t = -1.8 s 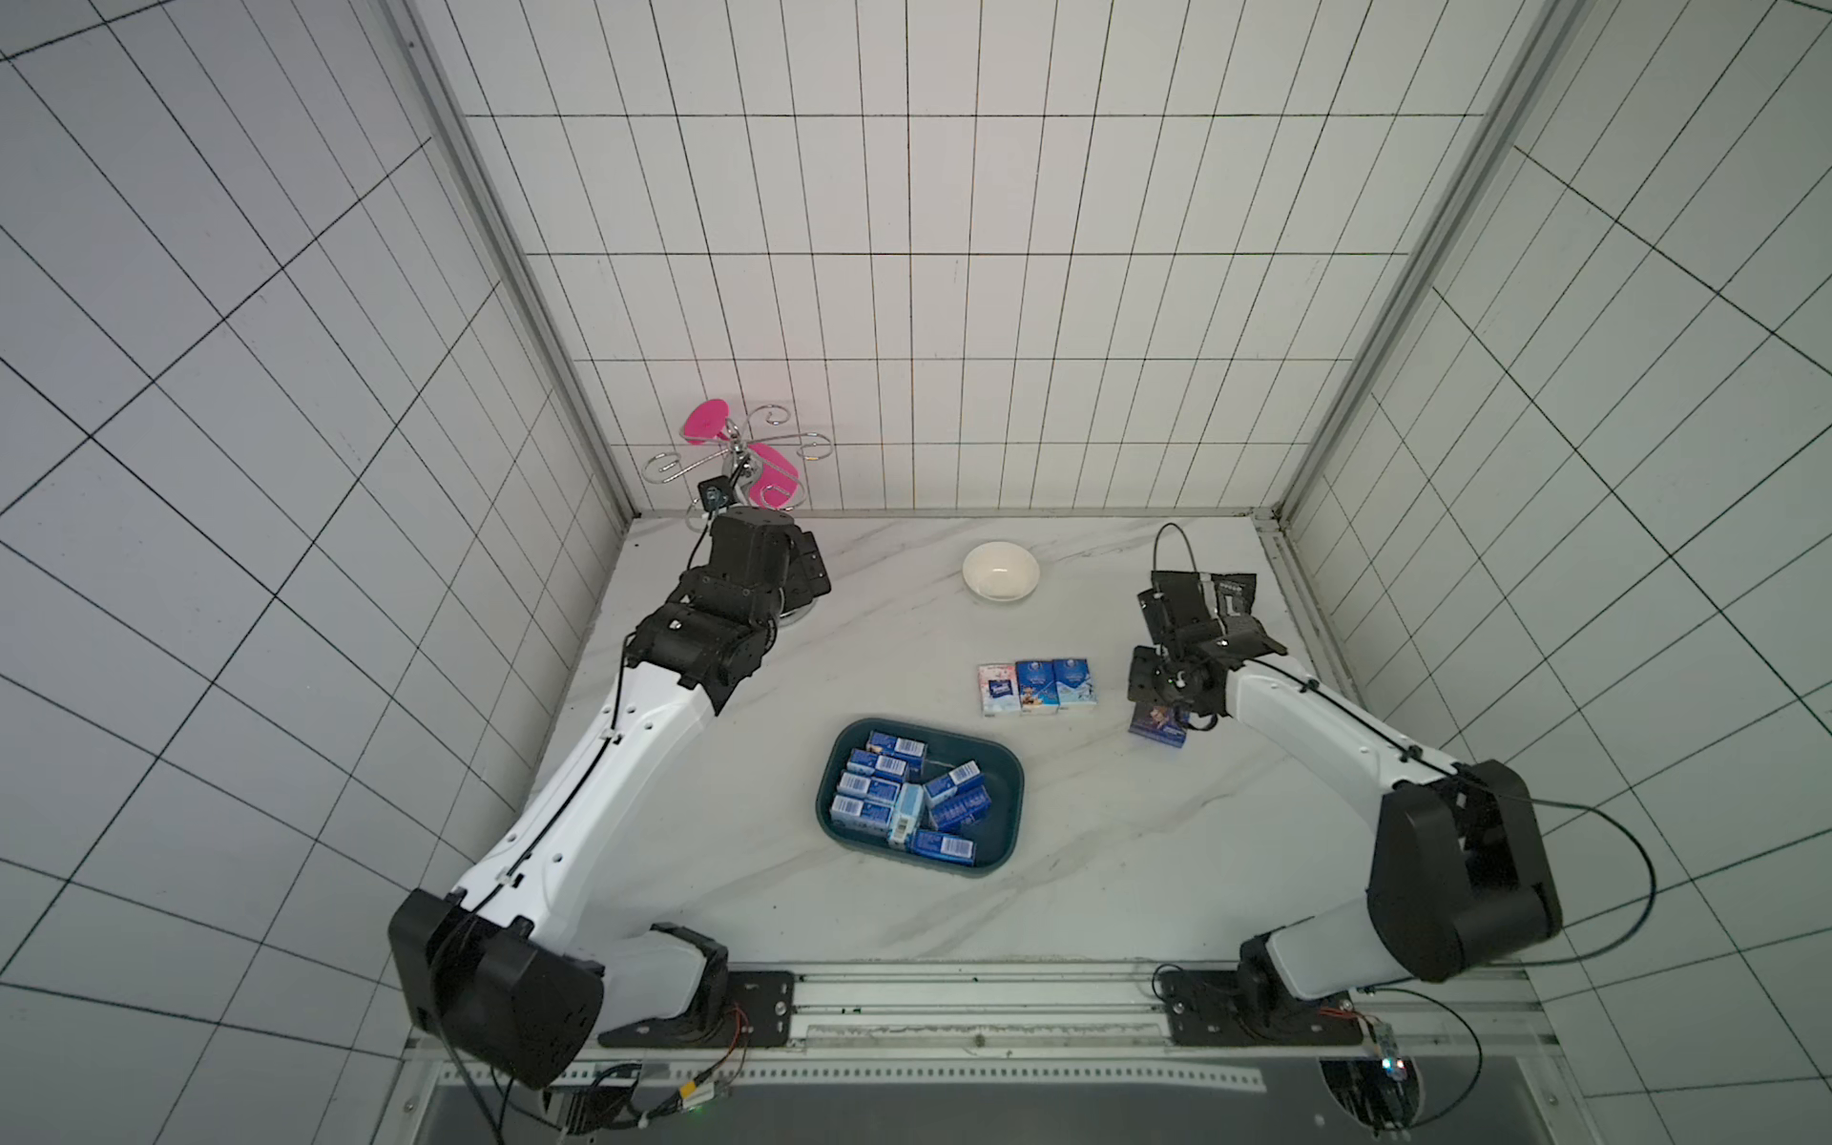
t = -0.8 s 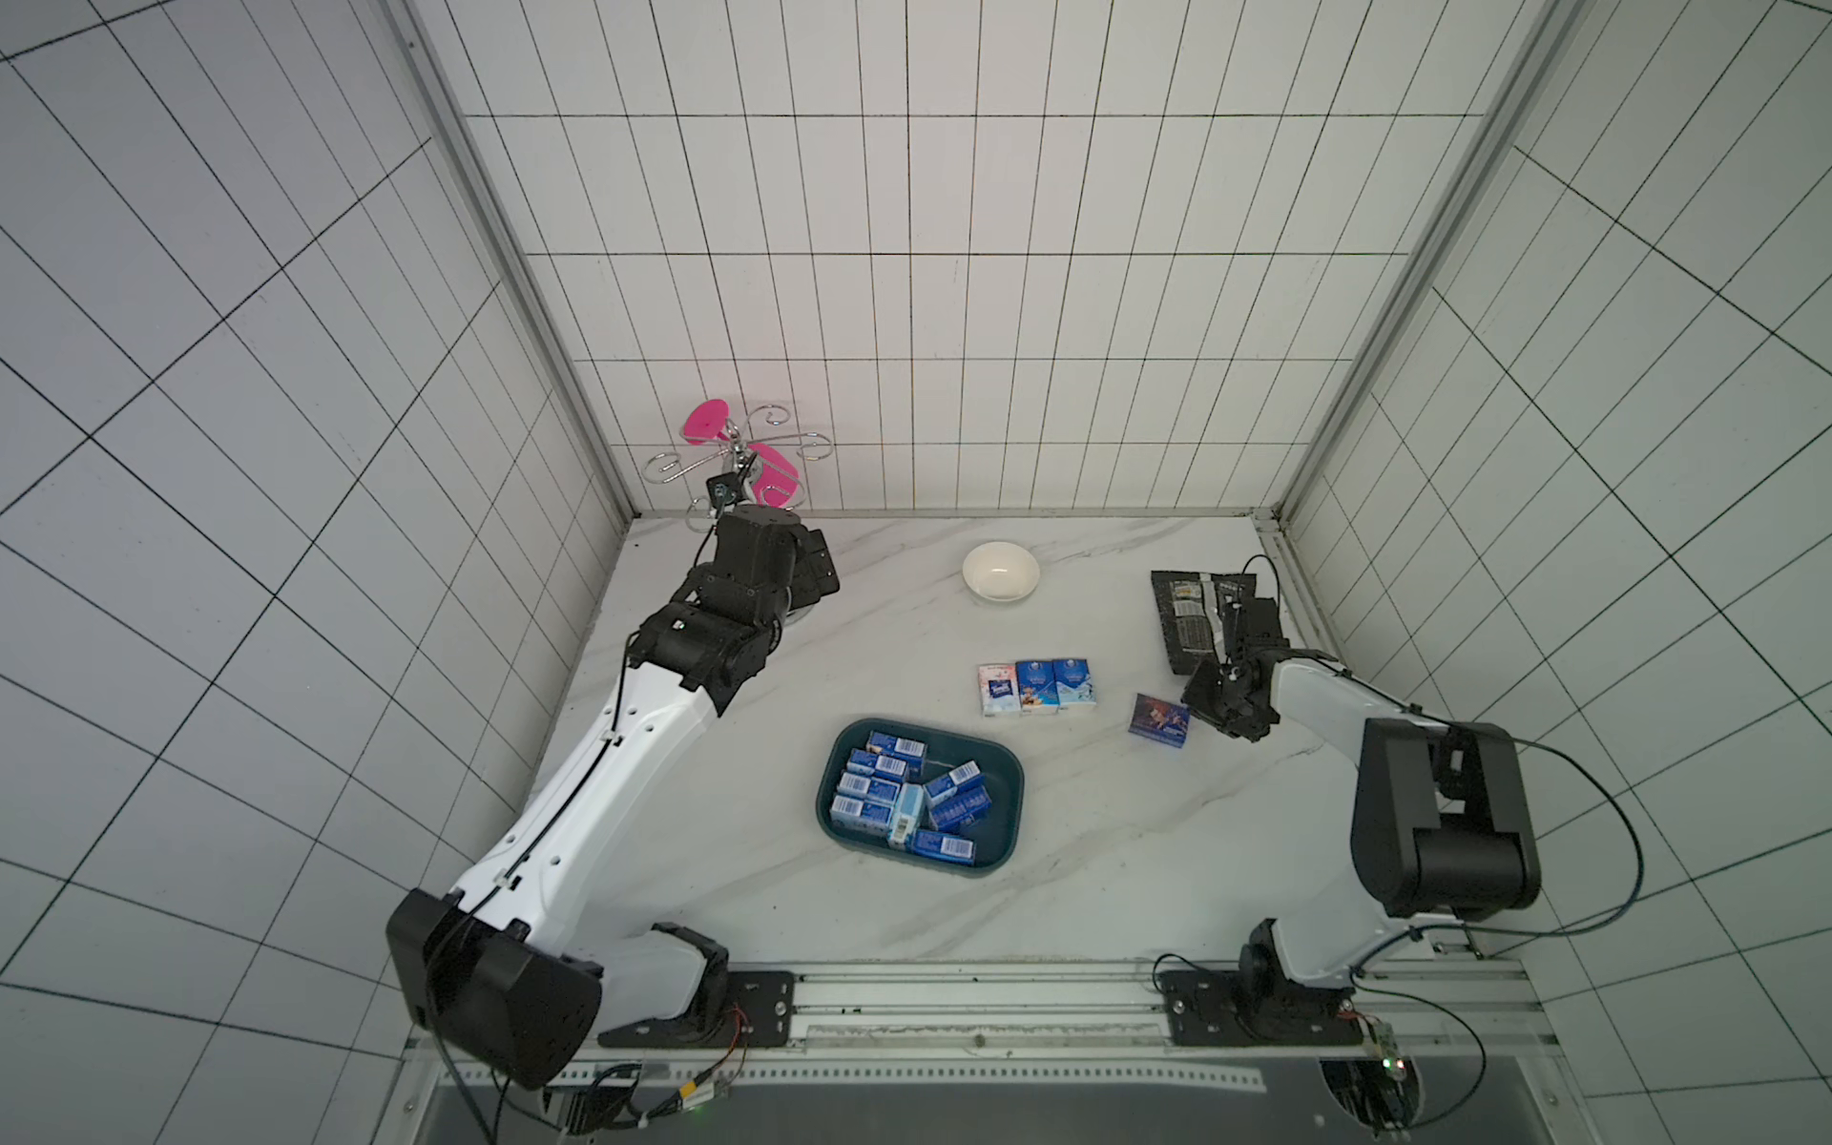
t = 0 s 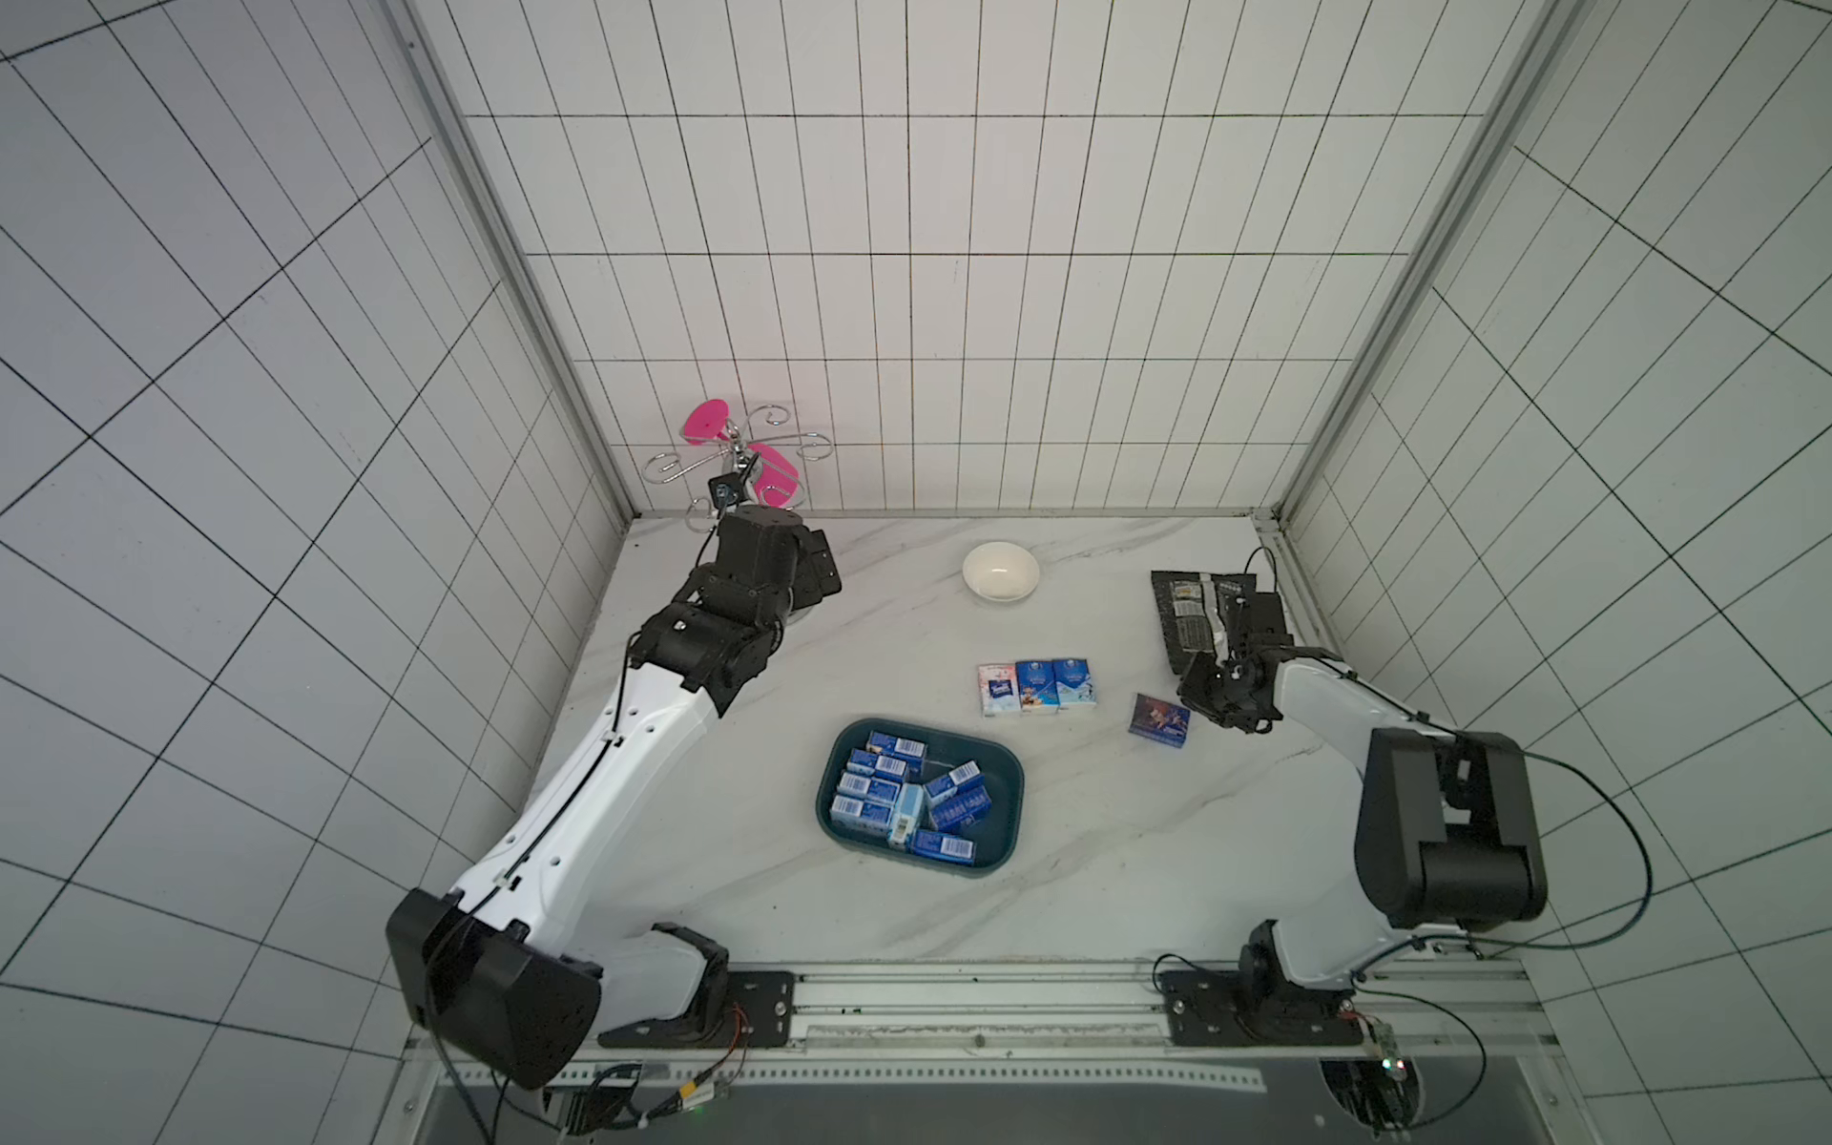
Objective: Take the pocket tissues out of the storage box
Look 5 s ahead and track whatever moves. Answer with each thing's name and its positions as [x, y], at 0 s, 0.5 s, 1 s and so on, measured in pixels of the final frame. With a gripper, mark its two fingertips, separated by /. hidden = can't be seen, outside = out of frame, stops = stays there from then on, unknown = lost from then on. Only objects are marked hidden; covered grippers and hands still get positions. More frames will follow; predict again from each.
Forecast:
dark blue and red tissue pack: [1159, 721] [1159, 721] [1156, 722] [1149, 725] [1131, 733] [1131, 733] [1128, 736] [1119, 733] [1116, 730] [1122, 716] [1116, 697]
robot's right gripper: [1185, 696]/[1198, 703] [1184, 700]/[1197, 706] [1182, 701]/[1194, 708] [1168, 710]/[1179, 717] [1148, 715]/[1168, 725] [1117, 715]/[1162, 726] [1113, 732]/[1164, 738] [1098, 733]/[1147, 739] [1101, 748]/[1140, 751] [1116, 727]/[1151, 731] [1108, 704]/[1141, 707]

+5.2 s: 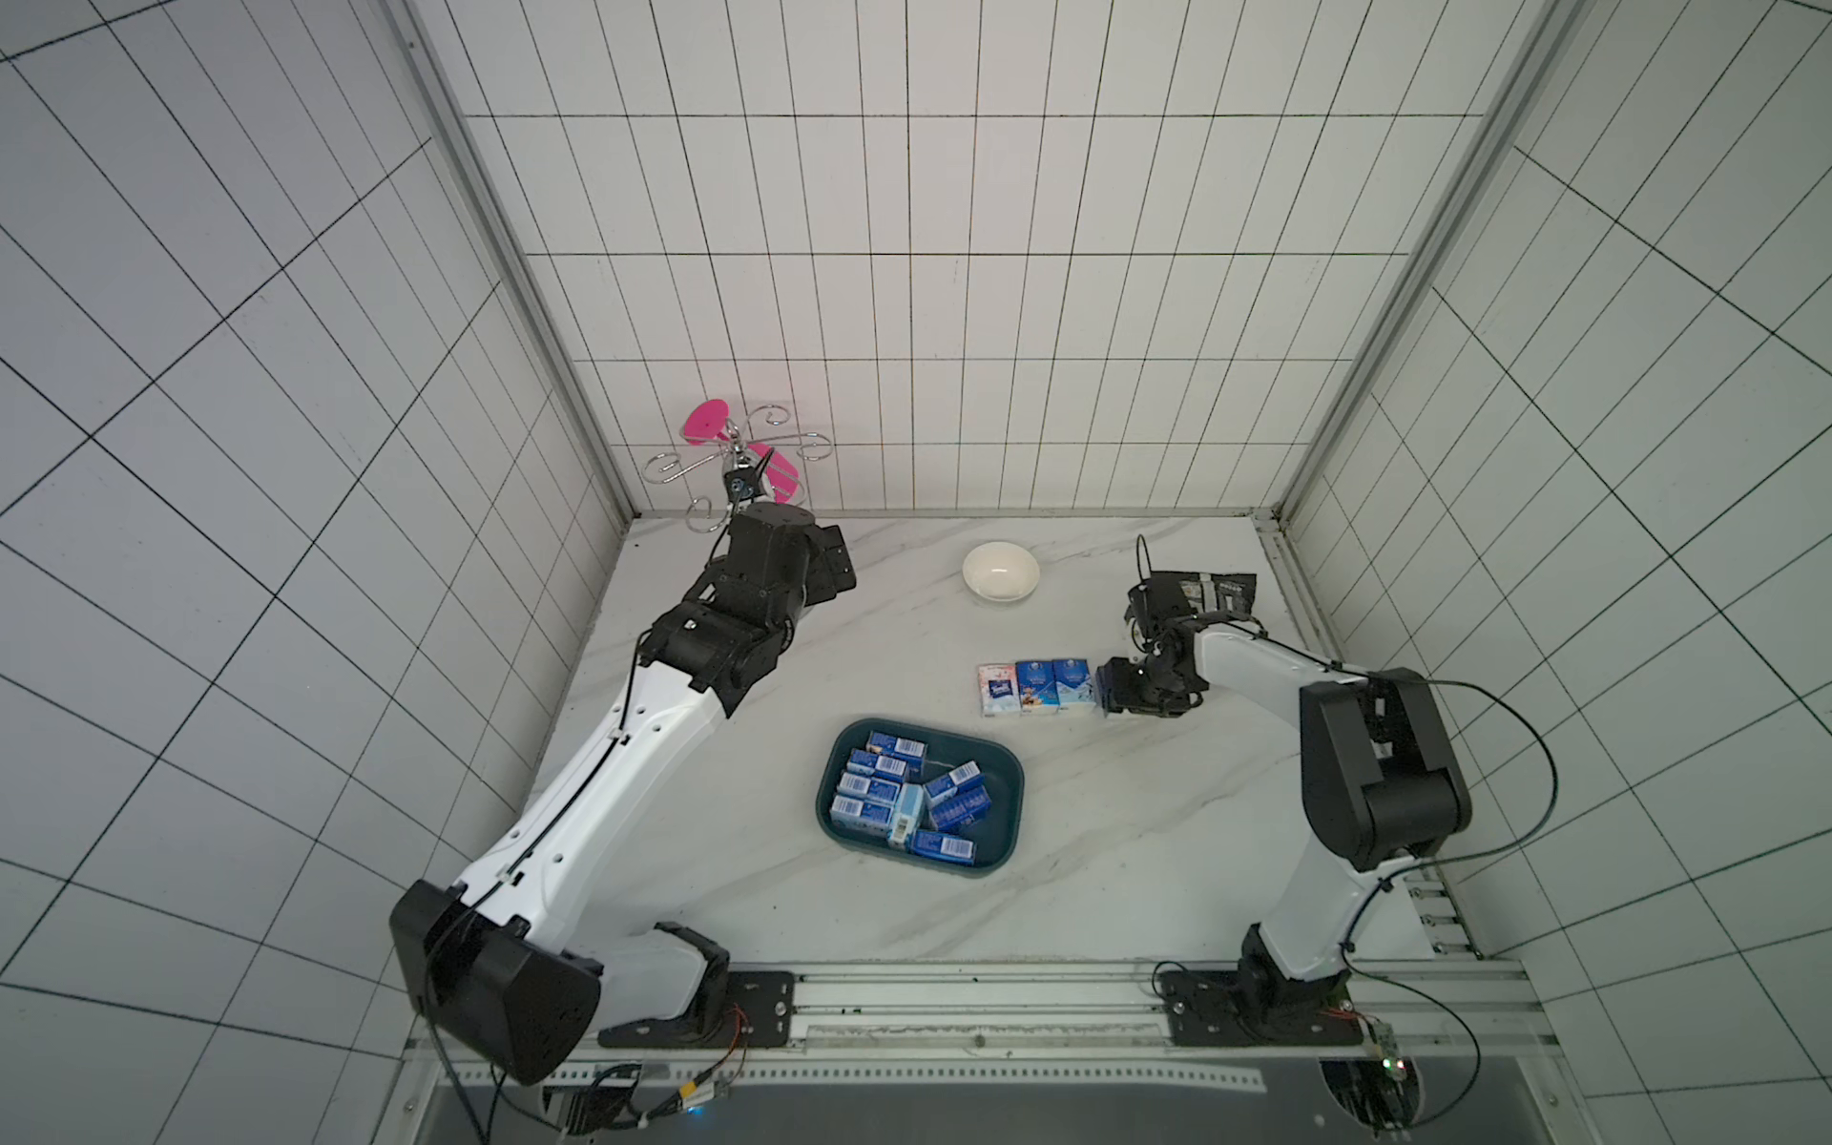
robot's right gripper: [1105, 703]/[1139, 707] [1098, 690]/[1136, 694] [1099, 684]/[1134, 690] [1095, 675]/[1129, 682] [1103, 667]/[1137, 675] [1098, 668]/[1132, 676] [1093, 668]/[1126, 677] [1098, 653]/[1131, 662] [963, 728]/[997, 712] [951, 800]/[990, 773] [942, 796]/[986, 768]

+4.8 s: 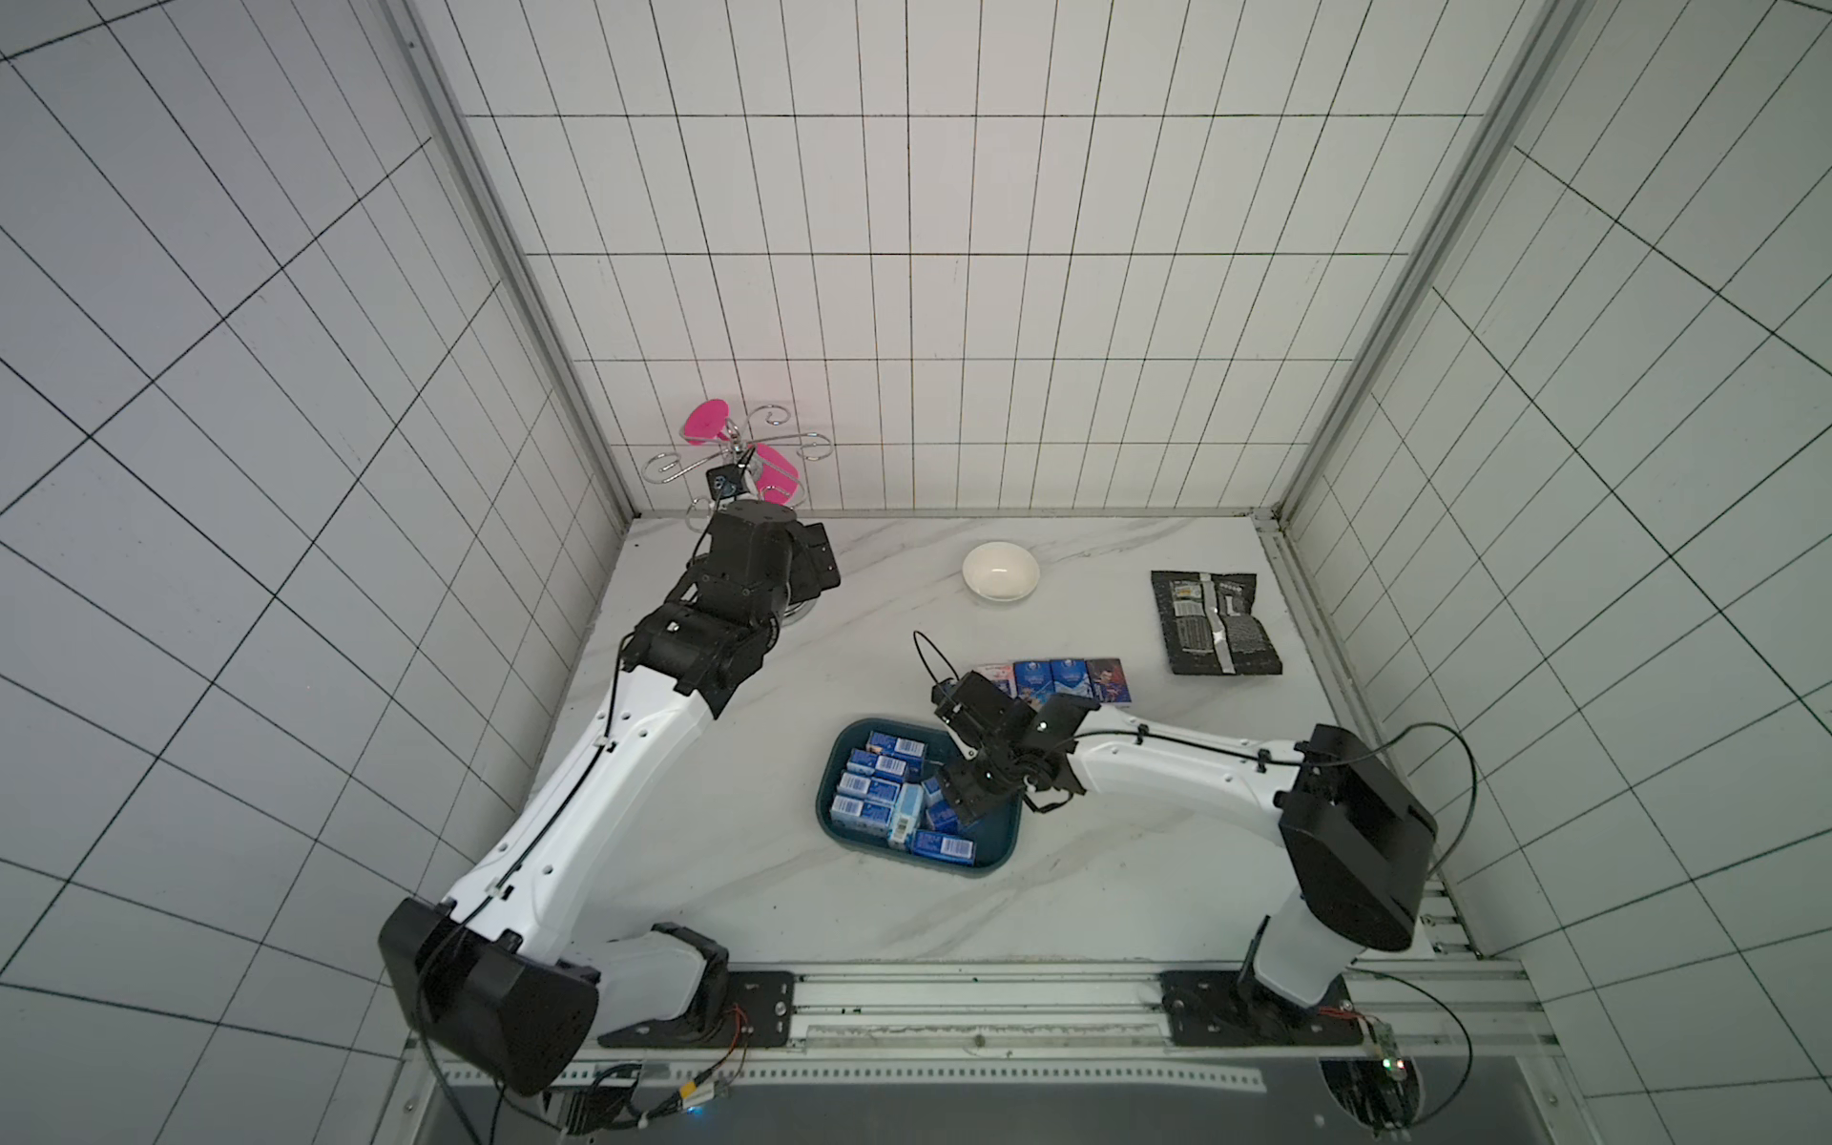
light blue tissue pack: [953, 781] [953, 781] [953, 781] hidden hidden [956, 741] hidden [1088, 804] [1076, 770] stops
robot's right gripper: [946, 796]/[989, 769] [936, 794]/[981, 765] [925, 798]/[970, 769] [921, 804]/[967, 772] [925, 795]/[965, 768] [1001, 737]/[1048, 718] [1072, 809]/[1121, 800] [1056, 799]/[1110, 789] [1061, 772]/[1117, 762] [1075, 748]/[1104, 745] [1047, 764]/[1069, 762]

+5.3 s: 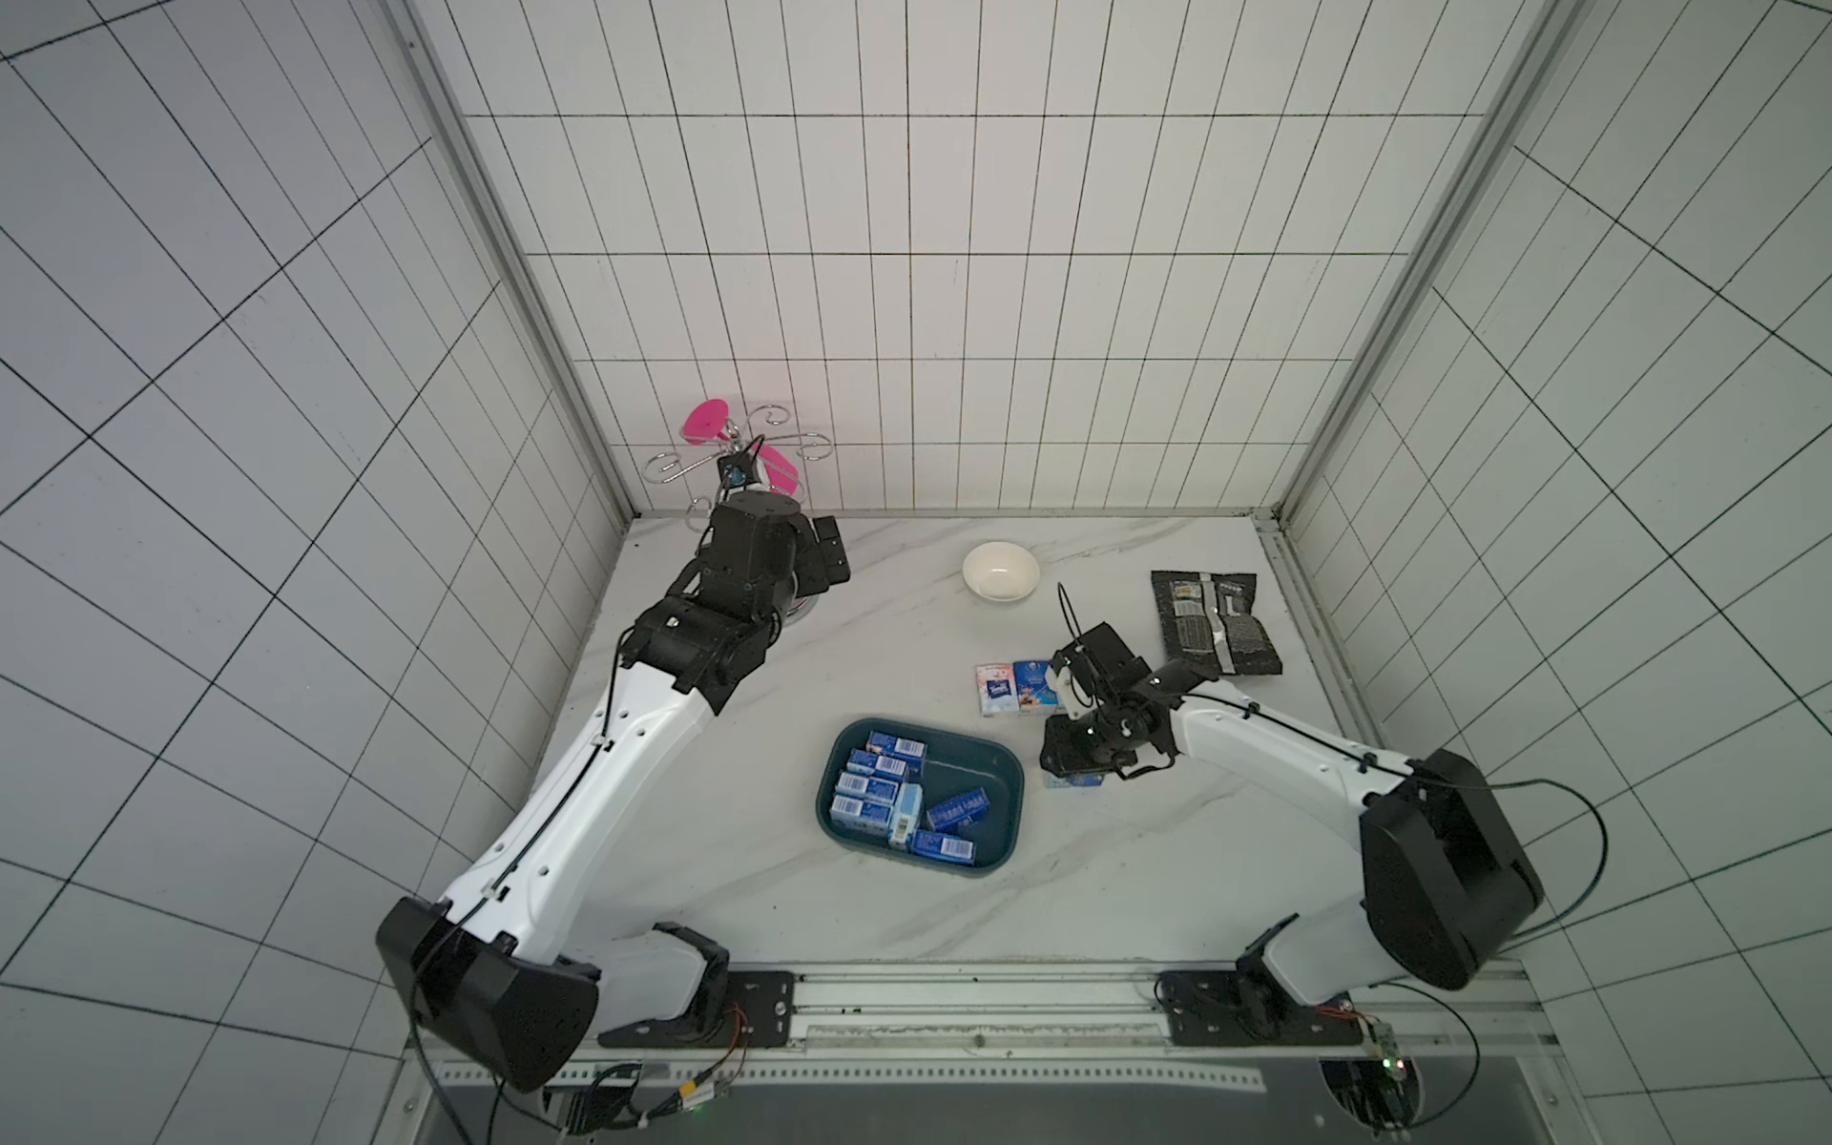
light blue tissue pack: [1076, 770] [1081, 772] [1082, 773] [1083, 773] [1087, 773] [1094, 769] [1106, 763] [1115, 755] stops
robot's left gripper: [749, 546]/[828, 528] [745, 551]/[825, 533] [747, 555]/[827, 538] [772, 556]/[849, 541] [786, 552]/[863, 540] stops
robot's right gripper: [1042, 763]/[1065, 762] [1034, 745]/[1061, 743] [1048, 716]/[1091, 717] [1069, 759]/[1119, 780] [1060, 765]/[1105, 789] [1070, 766]/[1108, 783] [1088, 767]/[1126, 774] [1098, 747]/[1146, 749] [1096, 741]/[1150, 740] [1091, 755]/[1138, 753] [1102, 759]/[1139, 757]

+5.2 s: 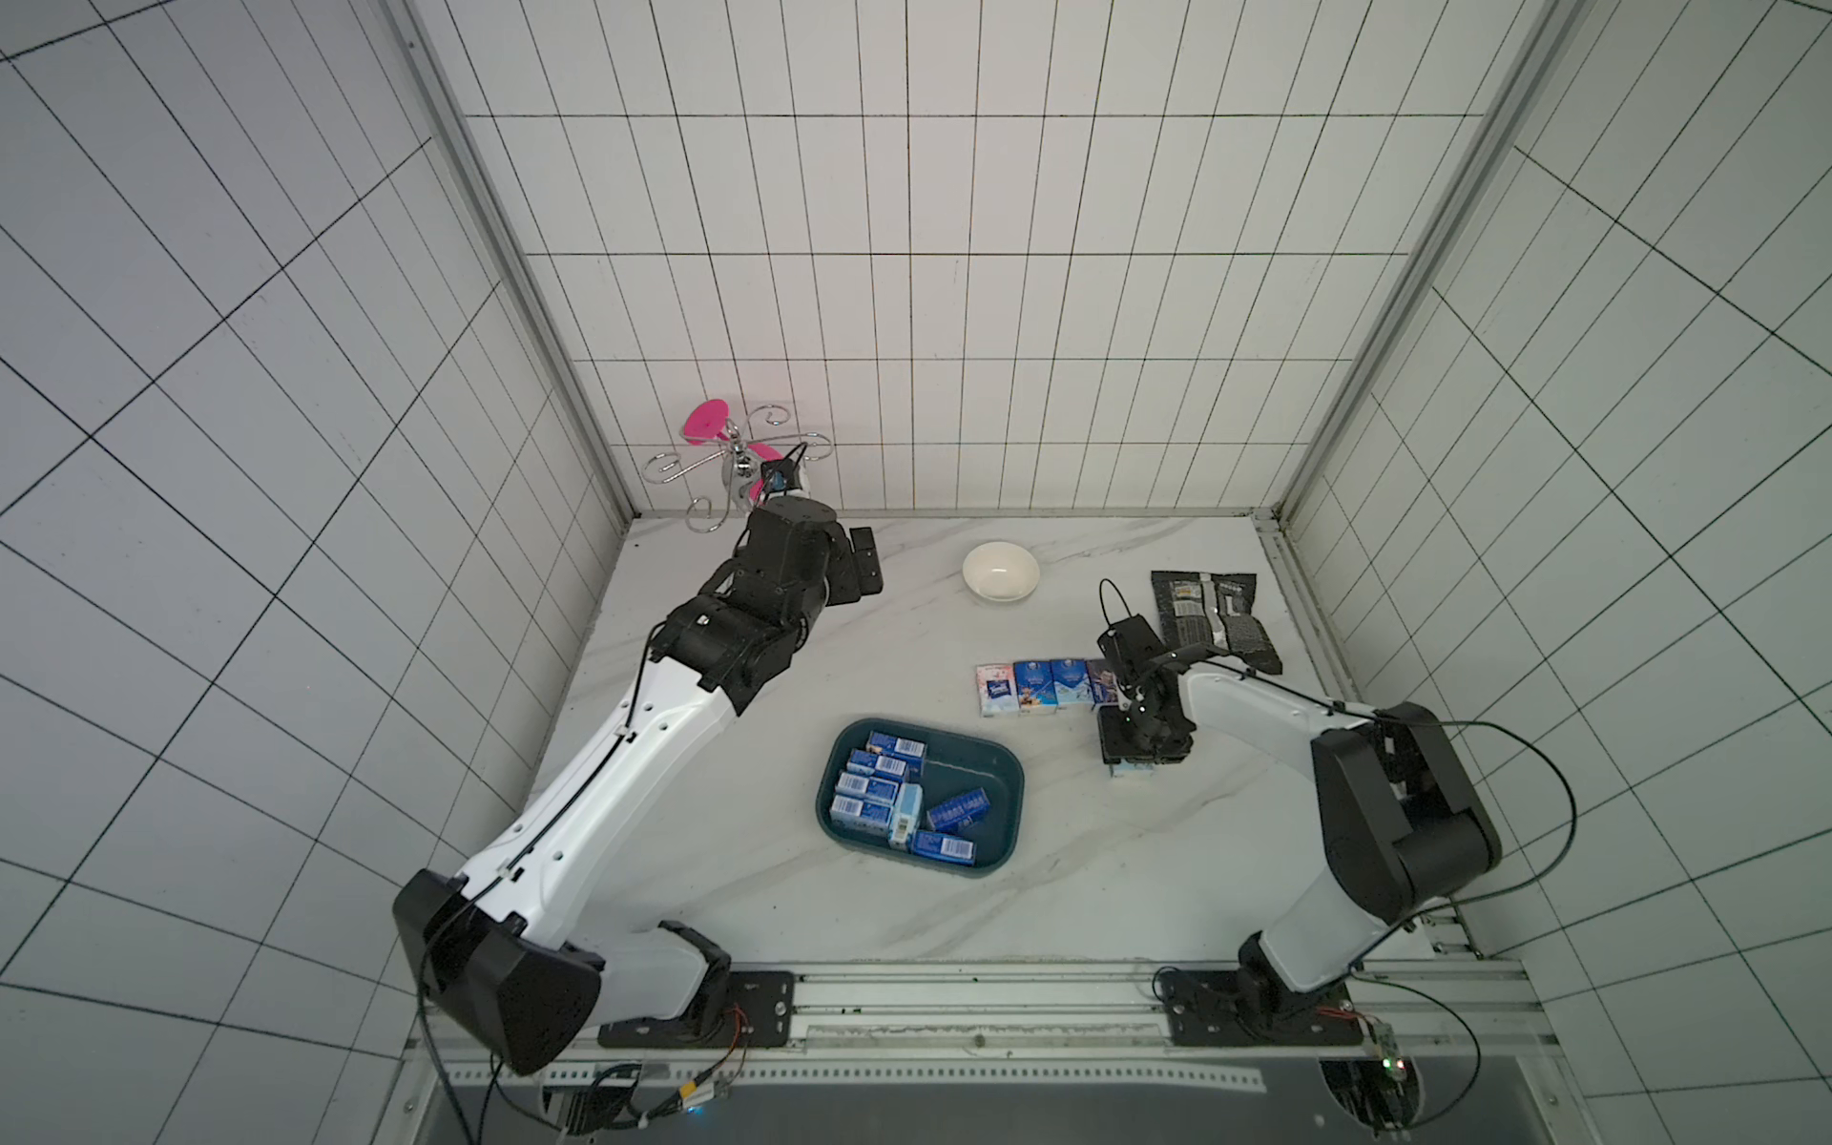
dark blue tissue pack: [959, 810] [959, 810] [959, 810] [959, 810] [959, 810] [959, 810] [959, 810] [959, 810] [950, 810] [952, 785] [965, 748]
robot's right gripper: [1110, 755]/[1147, 754] [1105, 750]/[1142, 749] [1099, 741]/[1136, 740] [1098, 742]/[1140, 741] [1101, 732]/[1151, 730] [1007, 763]/[1048, 737] [976, 807]/[1003, 764] [973, 832]/[994, 786] [960, 822]/[973, 788] [961, 817]/[966, 804] [985, 758]/[994, 747]

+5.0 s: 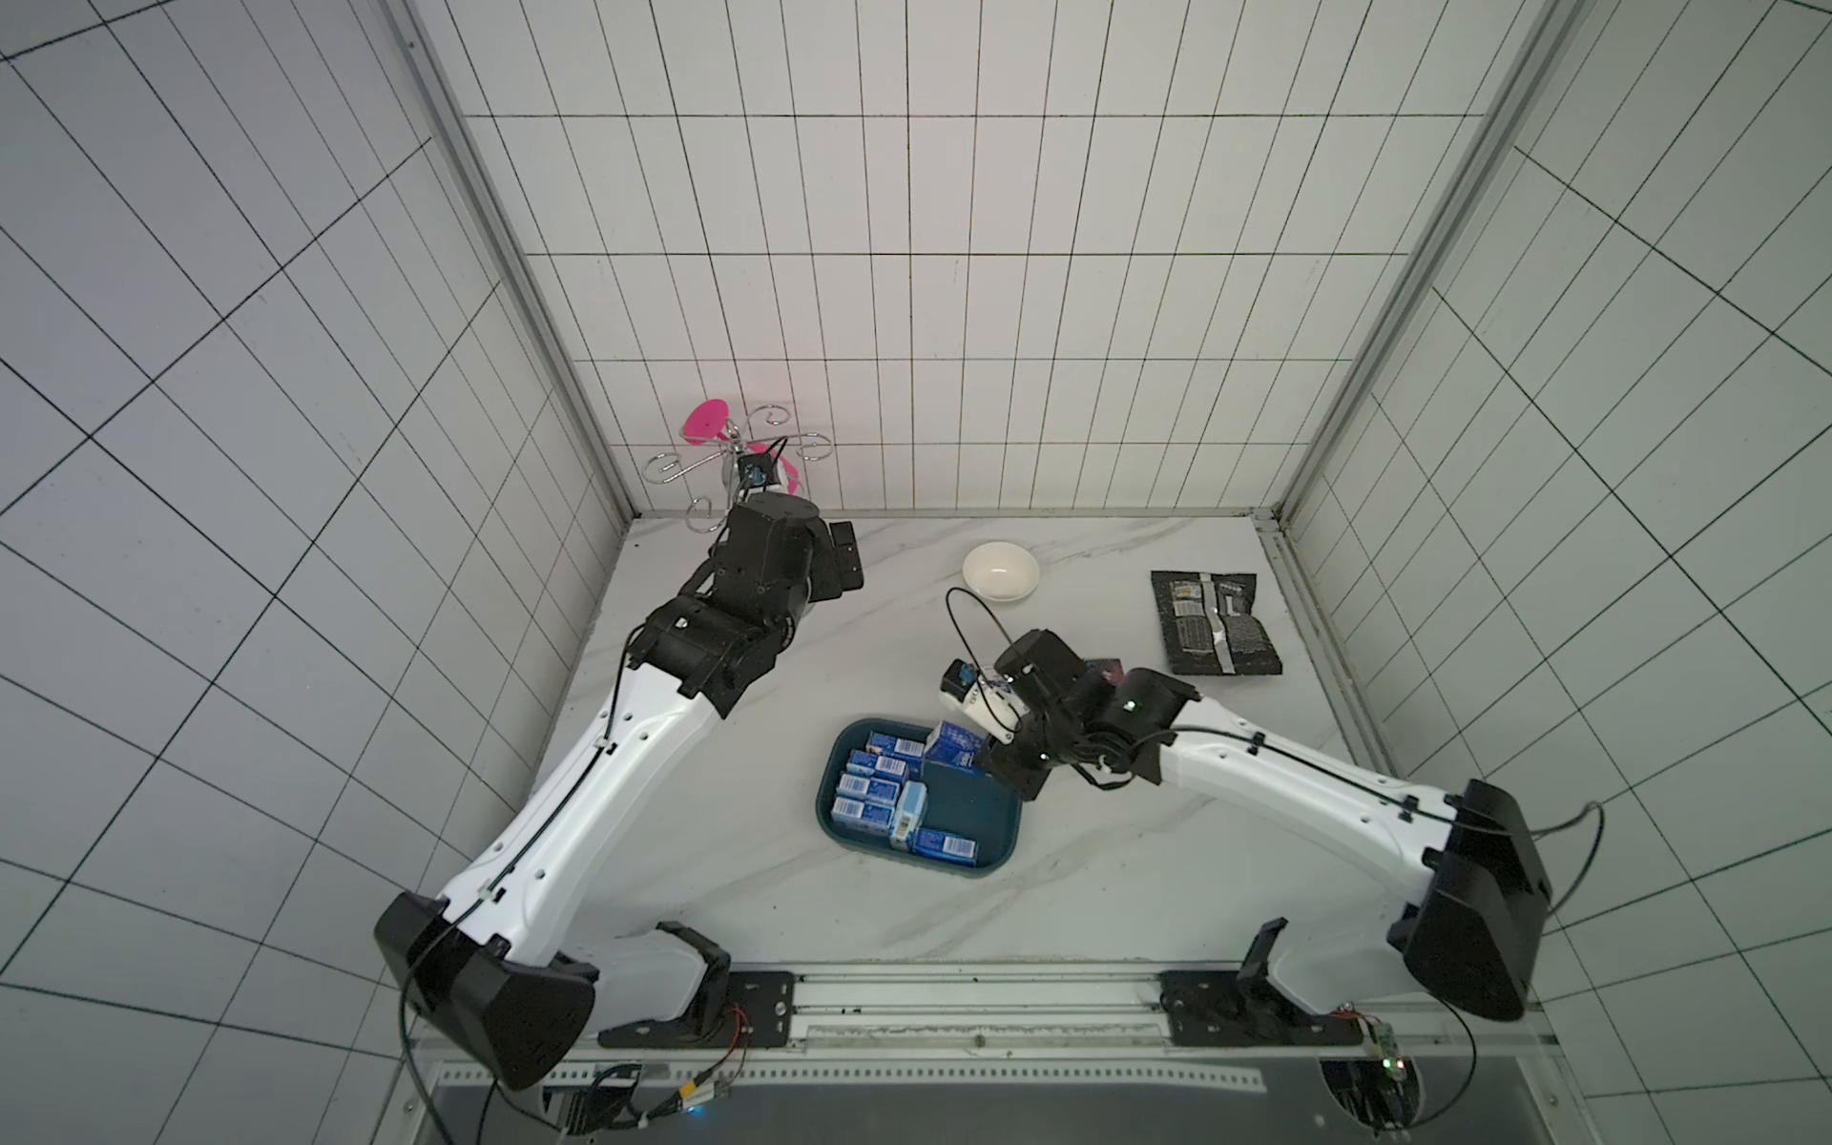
dark blue tissue pack: [959, 747] [1048, 756] [1053, 816] [1065, 813] hidden hidden hidden hidden hidden hidden [1091, 781]
robot's right gripper: [978, 763]/[986, 752] [1056, 775]/[1068, 771] [1059, 835]/[1073, 833] [1063, 826]/[1101, 823] [1056, 810]/[1101, 798] [1051, 828]/[1098, 812] [1049, 831]/[1088, 818] [1067, 811]/[1102, 802] [1077, 799]/[1113, 793] stops

